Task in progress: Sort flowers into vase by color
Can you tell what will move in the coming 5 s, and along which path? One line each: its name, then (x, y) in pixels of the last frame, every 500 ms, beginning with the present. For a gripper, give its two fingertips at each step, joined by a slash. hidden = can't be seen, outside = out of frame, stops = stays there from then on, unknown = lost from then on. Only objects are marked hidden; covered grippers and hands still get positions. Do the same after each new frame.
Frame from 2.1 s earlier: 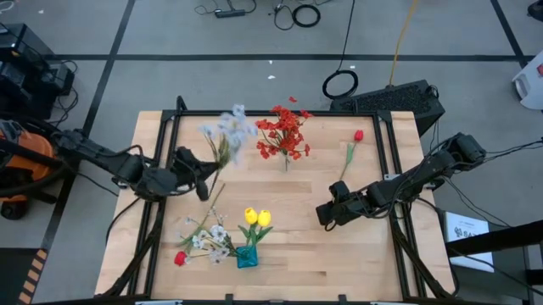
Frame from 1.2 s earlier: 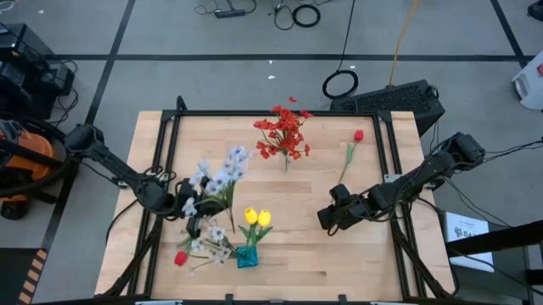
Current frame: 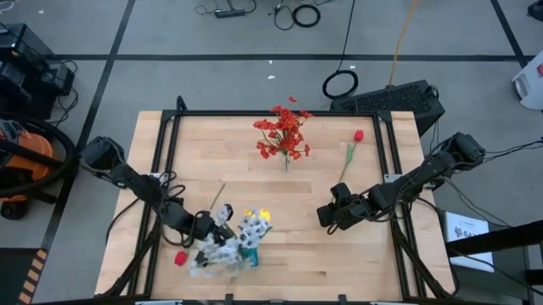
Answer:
red tulip: (350, 158) (350, 158) (350, 158) (350, 158) (350, 158) (350, 158) (350, 158) (350, 158) (350, 162) (351, 188) (340, 194)
robot's left gripper: (242, 247)/(242, 247) (247, 245)/(246, 249) (247, 243)/(245, 248) (237, 234)/(236, 238) (218, 211)/(219, 215) (213, 203)/(214, 206) (214, 201)/(215, 204) stops
robot's right gripper: (323, 210)/(323, 210) (323, 211)/(323, 211) (323, 211)/(323, 211) (323, 211)/(323, 211) (323, 185)/(323, 185) (344, 165)/(344, 165) (354, 155)/(357, 156) (348, 153)/(356, 155) (345, 156)/(346, 156) (350, 191)/(350, 191) (332, 197)/(332, 197)

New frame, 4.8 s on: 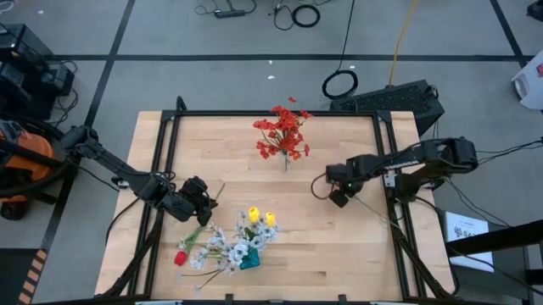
red tulip: (355, 197) (319, 188) (329, 162) (338, 136) (328, 132) (312, 134) (300, 138) stops
robot's left gripper: (216, 202)/(218, 205) (216, 200)/(218, 203) (218, 199)/(220, 202) (220, 195)/(222, 197) (221, 195)/(222, 197) (221, 195)/(222, 198) (221, 195)/(222, 198) (221, 195)/(222, 198) (219, 205)/(220, 209) (213, 224)/(210, 227) (203, 222)/(199, 224)
robot's right gripper: (347, 196)/(347, 196) (315, 186)/(315, 186) (334, 152)/(334, 152) (330, 136)/(330, 136) (328, 126)/(328, 126) (309, 128)/(309, 128) (296, 136)/(296, 134) (297, 144)/(300, 138) (312, 155)/(315, 146) (315, 180)/(319, 175) (316, 198)/(322, 198)

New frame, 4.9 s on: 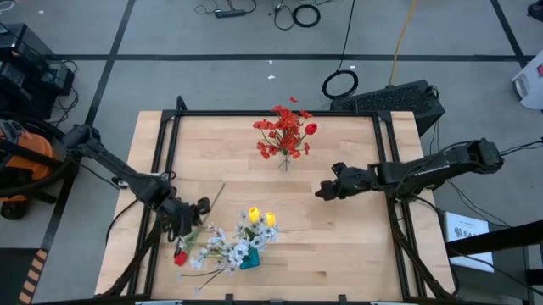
red tulip: (196, 233) (196, 233) (196, 233) (197, 231) (198, 227) (205, 213) (232, 192) (258, 169) (253, 147) (261, 145) (271, 146)
robot's left gripper: (202, 224)/(198, 225) (206, 217)/(202, 217) (203, 226)/(197, 226) (201, 232)/(195, 230) (198, 230)/(197, 230) (203, 203)/(203, 203) (224, 187)/(224, 187) (257, 176)/(257, 176) (260, 150)/(260, 150) (272, 153)/(272, 153) (275, 144)/(275, 144)
robot's right gripper: (315, 194)/(322, 194) (313, 206)/(320, 206) (312, 207)/(319, 207) (312, 207)/(319, 207) (312, 206)/(318, 205) (312, 206)/(318, 205) (310, 206)/(316, 203) stops

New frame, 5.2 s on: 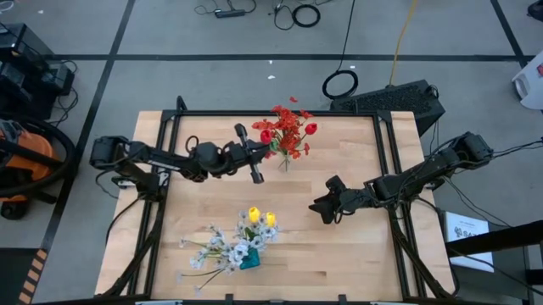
red tulip: (272, 145) (270, 144) (278, 146) (280, 152) stops
robot's left gripper: (276, 143)/(276, 143) (274, 140)/(274, 140) (281, 146)/(281, 146) (284, 150)/(285, 153) (282, 155)/(284, 160) (268, 152)/(270, 157) (246, 167)/(247, 172) (234, 188)/(234, 191) (219, 184)/(219, 184) (208, 185)/(208, 185) (210, 183)/(210, 183)

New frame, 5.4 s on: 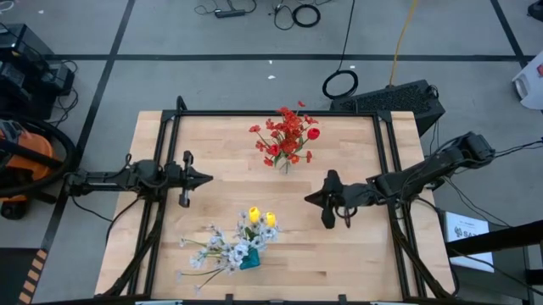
robot's right gripper: (305, 199)/(305, 199) (321, 190)/(321, 190) (334, 179)/(334, 179) (338, 173)/(338, 173) stops

